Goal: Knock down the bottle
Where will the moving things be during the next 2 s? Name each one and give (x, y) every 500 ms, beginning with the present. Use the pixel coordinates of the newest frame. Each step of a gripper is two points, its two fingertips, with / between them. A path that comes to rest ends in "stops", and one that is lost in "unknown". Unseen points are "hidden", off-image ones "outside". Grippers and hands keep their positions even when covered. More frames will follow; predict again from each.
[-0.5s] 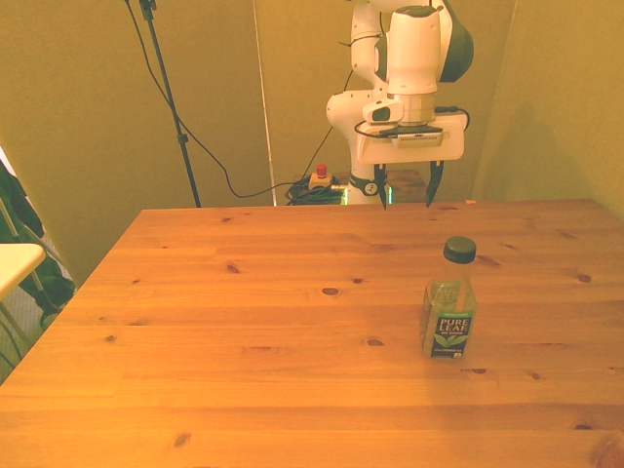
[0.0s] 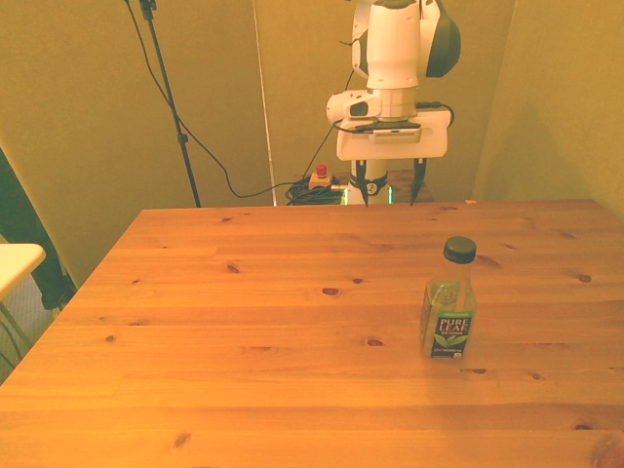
robot gripper: (367, 207)/(411, 206) (375, 216)/(412, 216) (383, 226)/(412, 226) (413, 244)/(426, 245) (433, 261)/(439, 261)

